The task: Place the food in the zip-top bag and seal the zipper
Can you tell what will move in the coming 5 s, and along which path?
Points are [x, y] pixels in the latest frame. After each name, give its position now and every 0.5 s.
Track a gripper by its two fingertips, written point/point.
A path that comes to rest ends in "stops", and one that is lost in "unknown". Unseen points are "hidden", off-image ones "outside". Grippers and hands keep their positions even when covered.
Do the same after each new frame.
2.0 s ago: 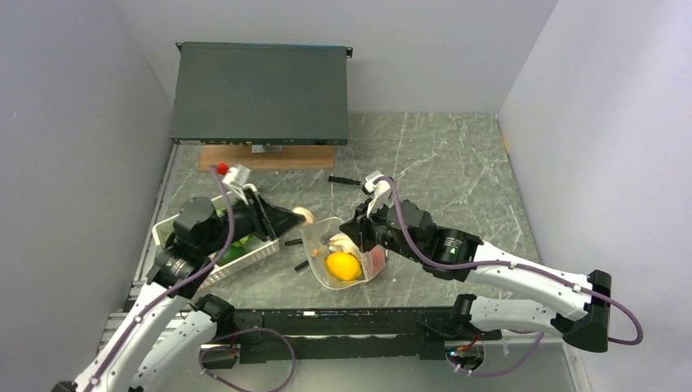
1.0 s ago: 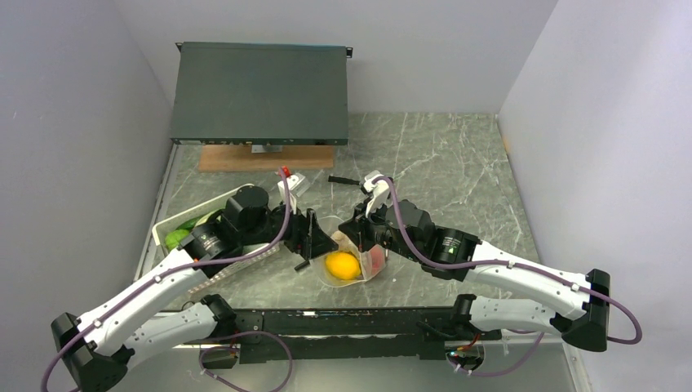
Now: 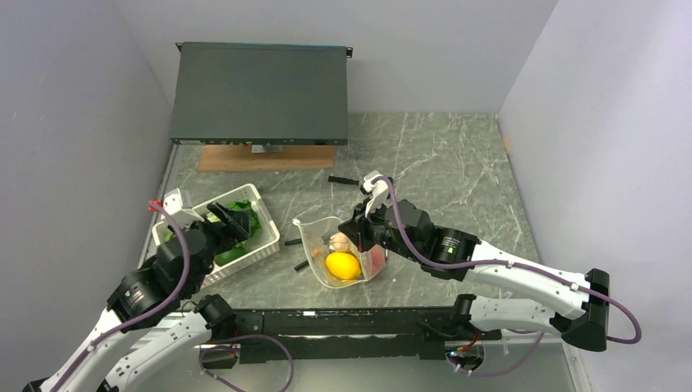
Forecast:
clear zip-top bag: [342, 253] [341, 253] [341, 253] [341, 253] [341, 253] [341, 253] [341, 253] [342, 253] [349, 257] [352, 255] [344, 240]
green lettuce head: [228, 225] [229, 225] [229, 225] [229, 224] [229, 222] [228, 222] [222, 213] [240, 206] [283, 227] [289, 225] [323, 261]
robot's left gripper: [223, 221]/[248, 211] [212, 239]/[241, 221] [202, 237]/[221, 209] [214, 239]/[223, 209] [216, 240]/[224, 211] [217, 238]/[221, 221] [212, 227]/[213, 222] [222, 201]/[225, 197] [272, 230]/[275, 229] [271, 219]/[273, 220] [311, 254]/[311, 254]
robot's right gripper: [340, 226]/[340, 225] [338, 228]/[338, 227] [338, 228]/[338, 227] [338, 227]/[339, 227] [339, 226]/[339, 226] [339, 226]/[339, 226] [339, 226]/[339, 226] [339, 226]/[339, 226] [338, 223]/[338, 222] [336, 221]/[336, 221] [342, 201]/[342, 201]

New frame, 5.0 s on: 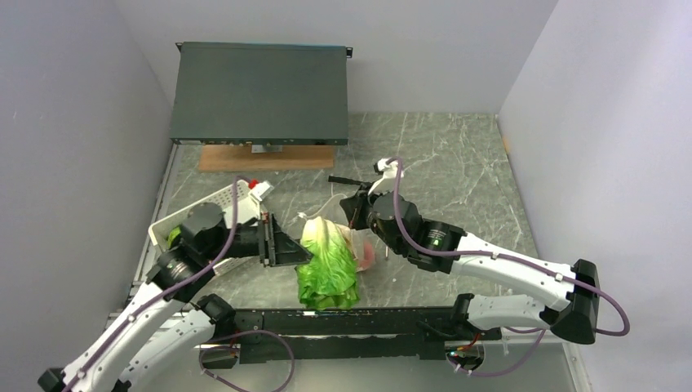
clear zip-top bag: [344, 238] [348, 234] [343, 228] [346, 225] [350, 242] [354, 241] [356, 240] [359, 239] [361, 239] [356, 232] [352, 238]
green lettuce head: [327, 264] [342, 257] [336, 231] [345, 238] [337, 243] [338, 246] [340, 249] [341, 248] [341, 246] [346, 245] [350, 246]
pale garlic bulb: hidden [345, 219] hidden hidden hidden hidden [374, 236] [375, 236] [378, 237] hidden hidden
red-orange peach: [361, 254] [371, 241] [361, 247] [370, 243] [366, 269] [375, 261] [380, 257] [384, 255] [388, 256] [381, 242] [379, 253]
robot's left gripper: [314, 256]/[315, 256] [325, 254]/[326, 251] [319, 228]/[321, 225] [327, 232]/[331, 229] [309, 237]/[325, 226] [302, 239]/[307, 237] [312, 256]/[317, 255] [315, 245]/[320, 244] [321, 243]/[324, 242] stops
robot's right gripper: [342, 200]/[343, 200] [350, 200]/[350, 200] [341, 208]/[341, 208] [336, 216]/[336, 216] [347, 208]/[347, 208] [348, 210]/[348, 210] [349, 210]/[349, 210] [347, 211]/[348, 211] [346, 212]/[346, 212] [343, 209]/[344, 209] [345, 214]/[350, 213]

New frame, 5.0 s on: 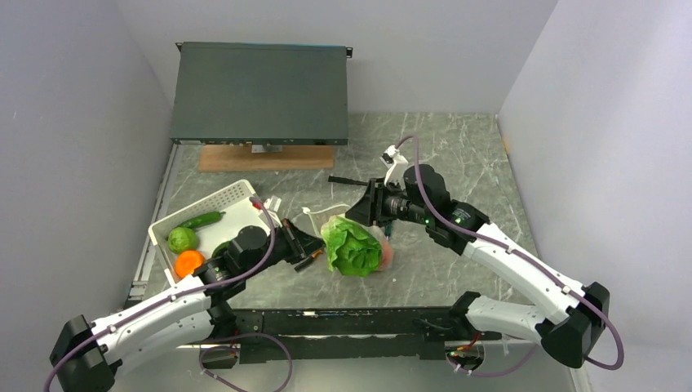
green lettuce head: [350, 246] [350, 248] hidden [348, 250] [347, 252] [347, 252] [346, 250] [346, 246] [342, 239] [340, 235] [340, 233]
robot's left gripper: [326, 242]/[326, 242] [326, 247]/[326, 247] [326, 247]/[326, 247] [325, 247]/[325, 247] [320, 247]/[325, 245] [311, 237]/[319, 234] [320, 236]/[320, 236] stops
robot's right gripper: [346, 214]/[353, 213] [346, 234]/[369, 207] [322, 266]/[342, 231] [342, 253]/[354, 236] [344, 251]/[344, 250] [344, 249]/[345, 248] [345, 246]/[345, 245] [337, 235]/[338, 235] [338, 233]/[340, 232] [338, 239]/[360, 219] [369, 240]/[386, 231]

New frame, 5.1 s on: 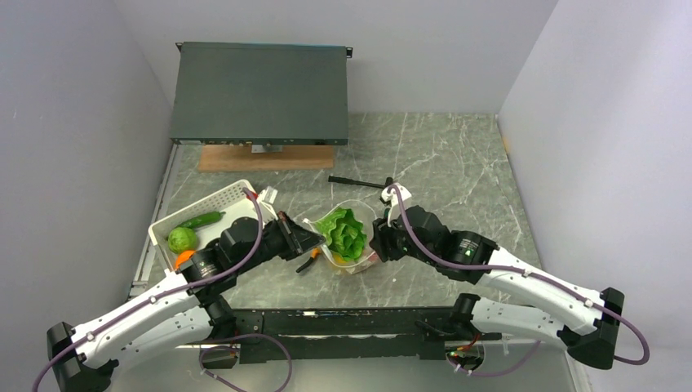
robot's left gripper: [323, 237]/[323, 237] [310, 229]/[310, 229] [308, 234]/[311, 233] [280, 225]/[300, 237] [287, 225]/[303, 252] [296, 222]/[303, 246] [302, 228]/[305, 244] [303, 231]/[305, 241] stops
robot's right gripper: [371, 242]/[383, 236] [385, 211]/[385, 211] [380, 223]/[381, 222] [381, 226]/[382, 226] [378, 231]/[379, 231] [378, 232]/[378, 232] [375, 235]/[375, 234] [376, 232]/[377, 232] [377, 230]/[382, 225] [340, 220]/[361, 194] [303, 245]/[310, 221]

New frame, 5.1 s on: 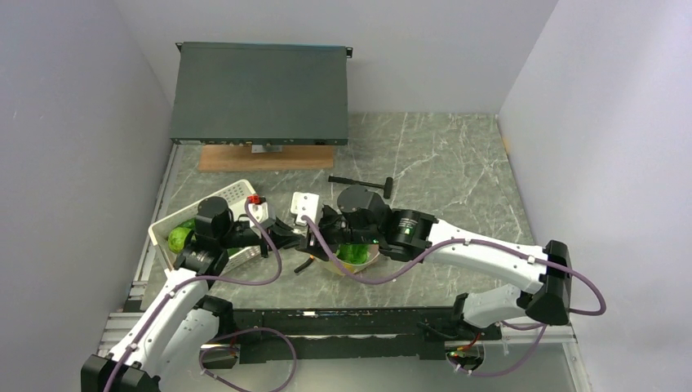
clear zip-top bag: [346, 243] [346, 244] [345, 245] [343, 248] [342, 252] [338, 253] stops
green lettuce head: [346, 241] [344, 245] [344, 245] [341, 246] [337, 248] [334, 248] [333, 244] [330, 242] stops
yellow lemon: [343, 264] [342, 266] [342, 266] [341, 268] [341, 270] [336, 273] [331, 271] [328, 270] stops
red-orange peach: hidden hidden hidden hidden [365, 263] [361, 273] [358, 276] [354, 274] stops
robot's left gripper: [304, 236]/[304, 236] [303, 235]/[303, 235] [303, 236]/[303, 236] [302, 234]/[302, 234] [300, 231]/[300, 231] [296, 222]/[296, 222] [291, 217]/[291, 217] stops
robot's right gripper: [296, 248]/[300, 224] [292, 245]/[293, 230] [293, 234]/[293, 233] [306, 233]/[306, 232] [328, 235]/[328, 234] [352, 238]/[352, 237] [376, 241]/[376, 240] [389, 245]/[389, 244] [371, 248]/[389, 220] [319, 226]/[333, 207] [319, 219]/[320, 218]

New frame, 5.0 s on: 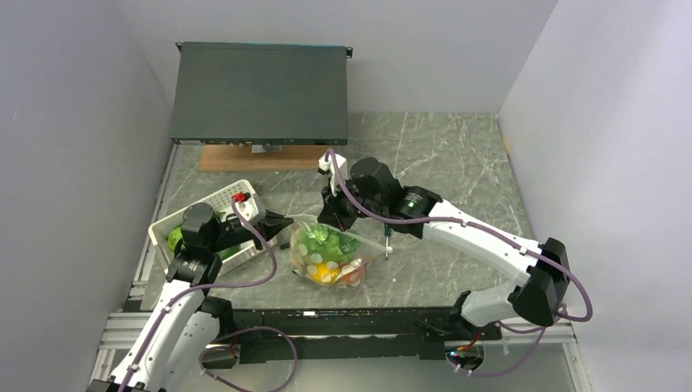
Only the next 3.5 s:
clear zip-top bag: [334, 251] [354, 227] [391, 193] [432, 193] [465, 205] stops
green lettuce head: [328, 244] [354, 221] [397, 188] [441, 185] [468, 198] [457, 202] stops
yellow lemon: [324, 273] [338, 242] [372, 196] [418, 184] [455, 192] hidden hidden hidden
red-orange peach: [351, 273] [359, 261] [383, 225] [419, 213] [462, 228] [471, 236] stops
robot's left gripper: [292, 219]/[292, 220] [269, 193]/[291, 220] [263, 191]/[287, 213] [263, 191]/[287, 213] [260, 188]/[285, 208] [258, 189]/[284, 208] [253, 182]/[281, 195] [210, 175]/[244, 183]
robot's right gripper: [319, 219]/[319, 218] [348, 205]/[349, 205] [422, 151]/[423, 151] [467, 156]/[467, 156] [501, 170]/[501, 170] [442, 173]/[444, 173] [414, 162]/[445, 164] [450, 161]/[487, 162]

